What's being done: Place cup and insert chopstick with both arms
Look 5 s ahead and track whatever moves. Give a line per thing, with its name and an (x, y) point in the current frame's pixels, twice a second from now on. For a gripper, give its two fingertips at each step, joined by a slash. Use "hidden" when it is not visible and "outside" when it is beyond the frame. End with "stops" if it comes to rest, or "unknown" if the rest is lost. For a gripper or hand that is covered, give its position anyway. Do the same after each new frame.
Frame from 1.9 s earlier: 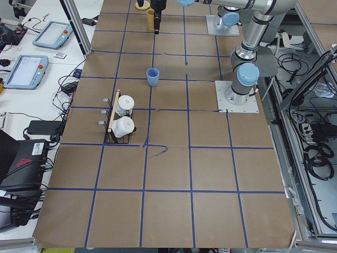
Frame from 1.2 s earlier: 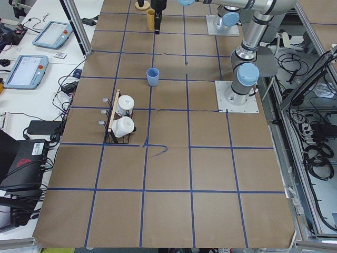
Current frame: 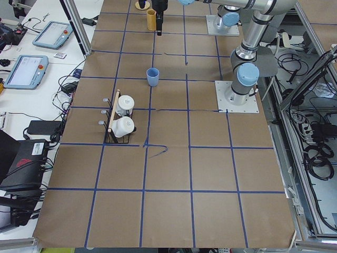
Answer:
light blue cup: (153, 77) (153, 77) (153, 77) (153, 77) (153, 77) (153, 77) (152, 77) (151, 76) (149, 75) (153, 59) (156, 52)
robot's left gripper: (159, 36)/(160, 26) (160, 36)/(160, 26) (160, 36)/(160, 26) (159, 38)/(159, 28) (154, 51)/(155, 41) (151, 68)/(152, 58) (153, 73)/(154, 64) (153, 73)/(153, 69) (150, 69)/(150, 68) (152, 53)/(152, 53) (154, 41)/(154, 41)
robot's right gripper: outside outside outside outside outside outside outside (160, 8)/(158, 1) (161, 10)/(159, 4) (161, 10)/(159, 6) (162, 9)/(161, 8)

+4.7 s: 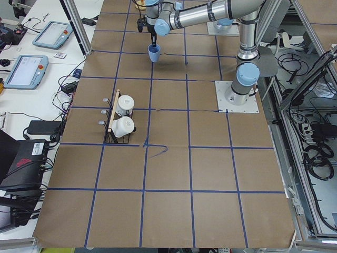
light blue cup: (154, 53) (156, 51) (158, 49) stops
pink chopstick: hidden hidden hidden hidden hidden hidden (164, 20) (164, 23) (164, 29) (164, 33) (165, 38)
robot's left gripper: (154, 48)/(154, 48) (156, 40)/(156, 39) (160, 42)/(160, 41) (158, 44)/(159, 37) (153, 34)/(153, 24) (155, 31)/(155, 21) (155, 34)/(155, 23) stops
robot's right gripper: (161, 10)/(160, 7) (162, 8)/(162, 7) (162, 6)/(162, 5) outside outside outside (170, 9)/(170, 8) (171, 15)/(171, 15) (171, 20)/(171, 19) (170, 26)/(170, 26) (170, 31)/(170, 30)

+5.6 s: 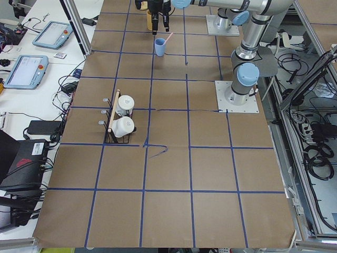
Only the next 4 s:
robot's right gripper: (168, 33)/(168, 31) (161, 28)/(161, 22) (150, 4)/outside outside outside outside stops

